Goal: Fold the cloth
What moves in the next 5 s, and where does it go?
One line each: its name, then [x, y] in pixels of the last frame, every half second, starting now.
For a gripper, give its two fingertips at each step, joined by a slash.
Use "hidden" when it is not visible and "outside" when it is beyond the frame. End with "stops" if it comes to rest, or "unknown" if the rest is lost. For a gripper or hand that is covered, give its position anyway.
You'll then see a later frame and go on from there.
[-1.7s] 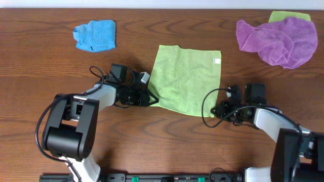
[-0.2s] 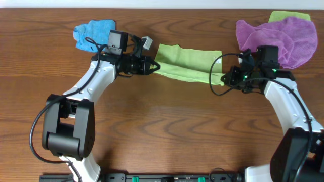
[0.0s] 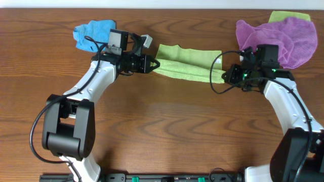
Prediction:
robot's left gripper: [159, 64]/[159, 64] [160, 60]/[160, 60] [162, 50]/[162, 50] [158, 48]/[158, 48] [159, 52]/[159, 52] [159, 57]/[160, 57] [158, 58]/[158, 58] [160, 47]/[160, 47] [161, 57]/[161, 57] [158, 58]/[163, 58] [150, 51]/[165, 50]
robot's right gripper: [221, 76]/[221, 76] [220, 71]/[220, 71] [222, 56]/[222, 56] [220, 55]/[220, 55] [220, 60]/[220, 60] [221, 67]/[221, 67] [218, 70]/[218, 70] [221, 58]/[221, 58] [222, 63]/[222, 63] [221, 65]/[226, 67] [220, 62]/[234, 70]

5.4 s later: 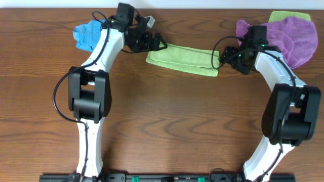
robot's left gripper: [151, 47]/[167, 46] [160, 47]/[177, 55] [154, 44]/[171, 54] [159, 44]/[170, 50] [163, 52]/[164, 52] [161, 49]/[162, 49] [161, 51]/[162, 51] stops
robot's right gripper: [218, 58]/[233, 66] [217, 61]/[230, 68] [216, 66]/[230, 73] [217, 67]/[232, 73] [219, 68]/[231, 73] [219, 68]/[231, 73] [220, 68]/[231, 73] [218, 63]/[234, 70] [210, 63]/[223, 71] [206, 63]/[217, 71] [206, 69]/[209, 71]

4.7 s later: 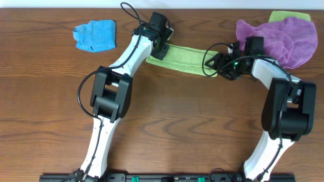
robot's left gripper: [160, 51]/[160, 52] [159, 52]/[160, 52] [159, 54]/[159, 54] [159, 54]/[159, 54] [159, 54]/[160, 55] [159, 55]/[160, 55] [157, 60]/[157, 61] stops
robot's right gripper: [205, 65]/[214, 72] [206, 70]/[206, 70] [207, 65]/[207, 65] [192, 60]/[192, 60] [194, 62]/[194, 62] [203, 67]/[223, 72] [213, 66]/[233, 72] [210, 58]/[230, 66] [206, 59]/[220, 67] [206, 62]/[218, 70] [206, 59]/[217, 67]

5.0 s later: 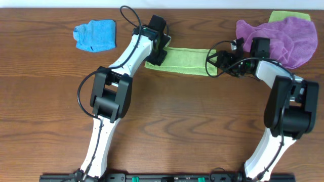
green cloth with white tag: [182, 60] [182, 60] [182, 60] [181, 59] [177, 56] [170, 56] [169, 57] [167, 57] [164, 56] stops
robot's left gripper: [157, 61]/[157, 61] [157, 59]/[157, 59] [157, 59]/[157, 59] [157, 59]/[158, 59] [157, 59]/[158, 59] [157, 59]/[158, 59] [157, 57]/[158, 57] [151, 26]/[151, 26] [124, 29]/[125, 29] [122, 29]/[123, 29] [121, 28]/[122, 28]
robot's right gripper: [206, 59]/[217, 67] [206, 62]/[213, 69] [204, 70]/[204, 70] [205, 67]/[205, 67] [197, 52]/[197, 52] [183, 57]/[183, 57] [182, 59]/[182, 59] [176, 58]/[176, 58] [167, 58]/[167, 58] [161, 56]/[161, 56] [159, 58]/[159, 58]

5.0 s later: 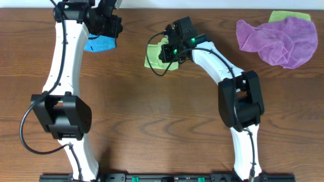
robot's left gripper: [121, 28]/[122, 28] [122, 28]/[123, 28] [122, 28]/[122, 28] [129, 52]/[134, 53] [144, 56]/[159, 61] [143, 56]/[158, 60] [133, 53]/[150, 57] [134, 55]/[150, 57] [127, 52]/[139, 50] [136, 60]/[145, 58] [138, 58]/[147, 55]
robot's right gripper: [159, 58]/[159, 58] [151, 60]/[167, 60] [150, 46]/[168, 47] [165, 54]/[182, 55] [198, 52]/[222, 51] [229, 64]/[261, 60] [236, 105]/[269, 103] stops

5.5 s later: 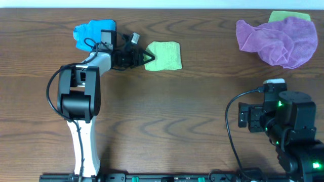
green cloth with white tag: [163, 56] [166, 53] [168, 50] [167, 48] [165, 46] [155, 45] [140, 43] [132, 38] [125, 32] [120, 29] [117, 26]
robot's left gripper: [148, 60]/[154, 59] [154, 59]/[154, 59] [156, 49]/[156, 49] [156, 46]/[156, 46] [156, 44]/[156, 44] [143, 44]/[143, 44] [132, 41]/[132, 41] [128, 35]/[128, 35] [111, 31]/[111, 31] [124, 27]/[124, 28] [106, 18]/[107, 18]

